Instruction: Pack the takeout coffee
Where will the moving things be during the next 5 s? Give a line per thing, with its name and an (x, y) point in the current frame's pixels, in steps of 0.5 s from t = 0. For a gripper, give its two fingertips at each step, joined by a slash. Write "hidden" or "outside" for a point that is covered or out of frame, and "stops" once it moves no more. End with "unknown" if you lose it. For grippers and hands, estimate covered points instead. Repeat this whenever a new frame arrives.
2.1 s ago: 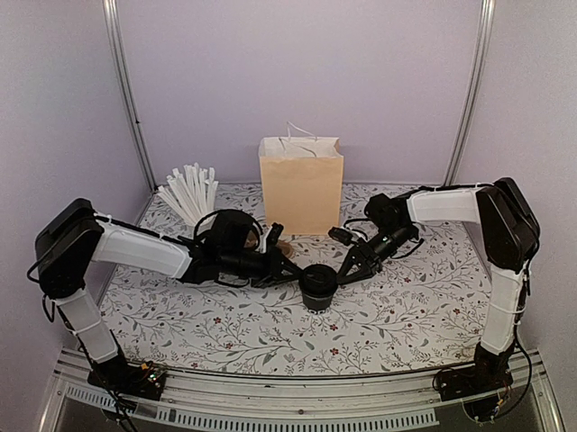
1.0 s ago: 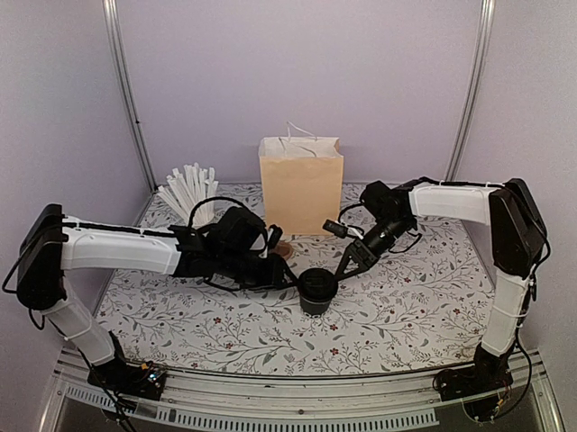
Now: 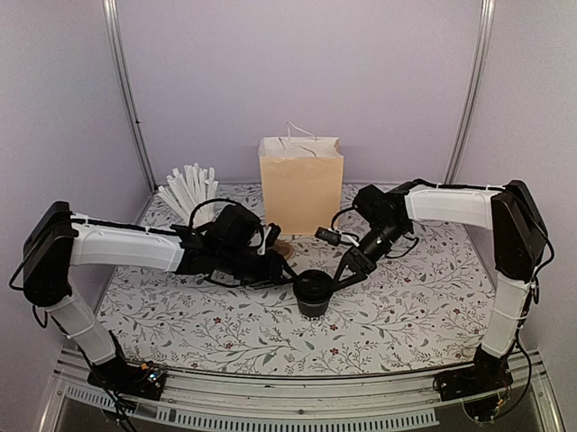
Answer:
black lidded coffee cup: (313, 293) (313, 293) (314, 294) (314, 294) (318, 294) (318, 299) (310, 311) (311, 311) (320, 311) (330, 307) (338, 300)
robot's left gripper: (286, 281)/(296, 278) (290, 274)/(300, 272) (278, 291)/(287, 287) (287, 290)/(296, 285) (290, 292)/(297, 288) (292, 290)/(295, 289) (276, 316)/(280, 316) (269, 290)/(296, 290) (295, 312)/(328, 309) (315, 312)/(343, 307) (328, 301)/(347, 301)
robot's right gripper: (333, 289)/(336, 285) (338, 294)/(340, 289) (339, 277)/(342, 274) (335, 279)/(338, 277) (334, 280)/(337, 279) (340, 306)/(345, 305) (345, 290)/(350, 286) (348, 268)/(353, 259) (356, 255)/(362, 244) (356, 255)/(362, 244) (360, 251)/(366, 240)

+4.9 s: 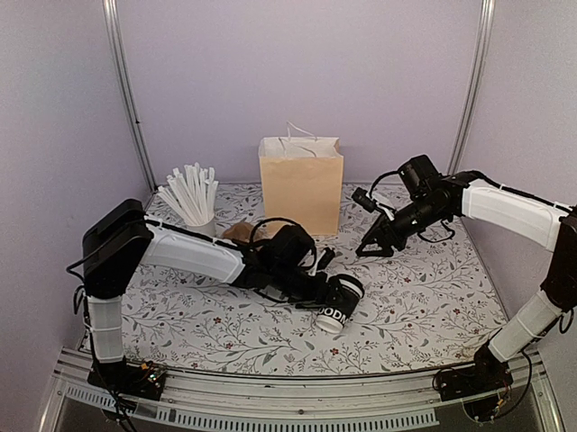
black lidded coffee cup: (339, 302) (331, 284) (334, 281) (335, 283) (336, 285) (335, 285) (338, 285) (366, 263) (406, 243) (425, 237) (426, 237)
robot's left gripper: (327, 304)/(348, 302) (319, 283)/(334, 298) (324, 275)/(338, 297) (325, 277)/(339, 300) (325, 278)/(340, 301) (323, 280)/(338, 302) (319, 273)/(339, 299) (296, 280)/(318, 305) (284, 272)/(310, 295) (273, 269)/(301, 288) (263, 262)/(293, 279)
robot's right gripper: (358, 253)/(364, 242) (364, 248)/(362, 234) (350, 265)/(346, 249) (346, 269)/(341, 252) (348, 274)/(341, 257) (341, 280)/(337, 259) (341, 279)/(340, 261) (360, 261)/(367, 244) (400, 231)/(412, 219) (418, 228)/(432, 218) (417, 223)/(437, 211)

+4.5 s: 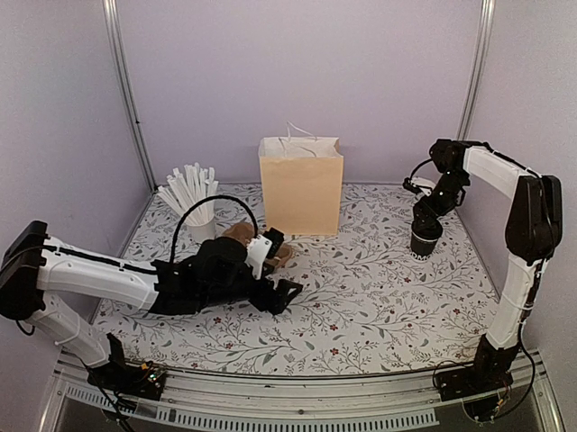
tan paper bag: (301, 185) (301, 185) (301, 185) (301, 185) (301, 185) (301, 185) (328, 202) (339, 243) (349, 254) (351, 259) (351, 259)
robot's left gripper: (272, 269)/(300, 287) (262, 262)/(293, 278) (253, 253)/(284, 265) (243, 252)/(270, 261) (236, 261)/(262, 270) (235, 265)/(261, 274) (229, 260)/(254, 269) (221, 252)/(246, 255) (244, 252)/(260, 252) (250, 251)/(268, 250) (253, 231)/(273, 233)
robot's right gripper: (417, 229)/(433, 218) (418, 220)/(438, 209) (371, 173)/(382, 156) (322, 150)/(330, 132) (309, 151)/(314, 142) (305, 151)/(306, 150) (327, 149)/(327, 149) (345, 187)/(345, 186) (357, 203)/(354, 184) (378, 165)/(377, 139) (377, 204)/(372, 173)

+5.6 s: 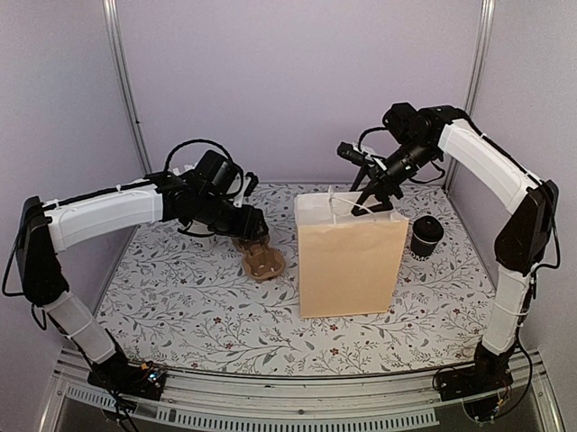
tan paper bag: (349, 253) (350, 260) (350, 260) (350, 260) (350, 260) (349, 256) (348, 256) (346, 251) (354, 216) (357, 211) (356, 209)
robot's left gripper: (245, 229)/(266, 232) (246, 230)/(267, 233) (247, 230)/(268, 233) (248, 231)/(268, 234) (246, 231)/(267, 234) (244, 237)/(265, 240) (245, 238)/(265, 241) (245, 239)/(265, 242) (241, 236)/(262, 238) (242, 237)/(258, 237) (255, 266)/(266, 266)
robot's right gripper: (354, 214)/(352, 196) (377, 198)/(372, 168) (361, 213)/(357, 190) (365, 216)/(361, 191) (368, 223)/(363, 194) (351, 215)/(349, 198) (349, 206)/(349, 198) (350, 201)/(350, 201) (364, 172)/(364, 172) (370, 167)/(370, 167) (370, 166)/(370, 166)

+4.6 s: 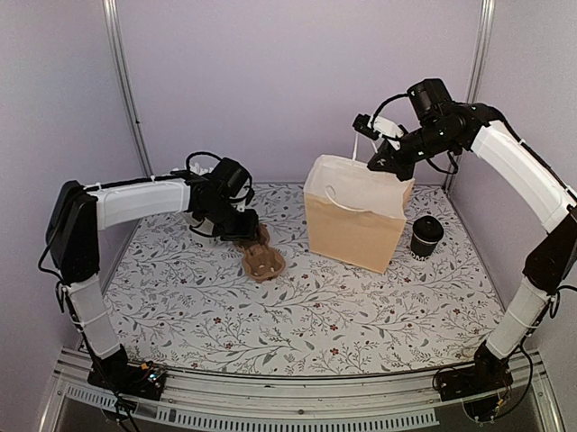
brown pulp cup carrier: (258, 252) (258, 253) (255, 263) (252, 269) (252, 269) (252, 269) (251, 268) (251, 268) (250, 270) (250, 261) (248, 230)
robot's left gripper: (245, 239)/(260, 239) (255, 272)/(266, 272) (228, 281)/(239, 283) (236, 252)/(251, 259) (250, 252)/(258, 260) (250, 263)/(256, 271) (249, 266)/(255, 273) (247, 266)/(253, 273) (247, 268)/(254, 276) (247, 270)/(252, 276) (249, 249)/(253, 254)
robot's right gripper: (370, 167)/(370, 167) (370, 166)/(370, 166) (370, 168)/(370, 168) (370, 173)/(370, 173) (369, 176)/(369, 176) (369, 178)/(369, 178) (369, 178)/(369, 178) (368, 178)/(368, 178) (368, 179)/(368, 179) (367, 179)/(367, 179) (367, 185)/(367, 185)

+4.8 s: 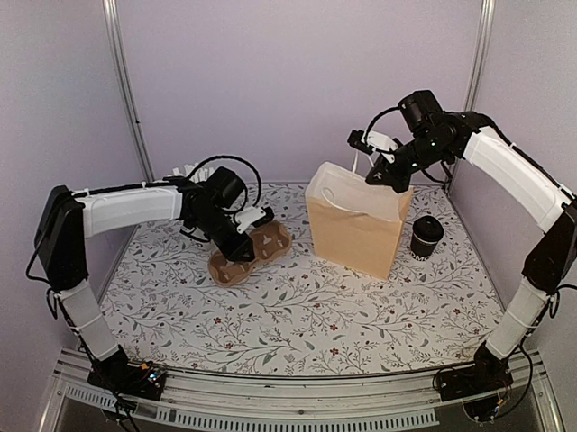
tan paper bag: (357, 220) (358, 230) (349, 237) (338, 245) stops
brown pulp cup carrier: (250, 254) (246, 182) (243, 253) (190, 316) (190, 318) (188, 318) (186, 317) (190, 312) (194, 306) (202, 297) (203, 295)
robot's left gripper: (248, 254)/(252, 259) (245, 187)/(250, 193) (251, 138)/(254, 148) (260, 177)/(267, 187) (197, 282)/(215, 279) (188, 288)/(208, 277) (230, 272)/(248, 265) (187, 288)/(211, 276) (211, 285)/(231, 277) (221, 263)/(240, 262) (198, 286)/(211, 290)
robot's right gripper: (368, 181)/(368, 181) (365, 190)/(365, 190) (357, 196)/(357, 196) (352, 202)/(352, 202) (353, 203)/(353, 203) (353, 203)/(353, 203) (354, 202)/(354, 202) stops

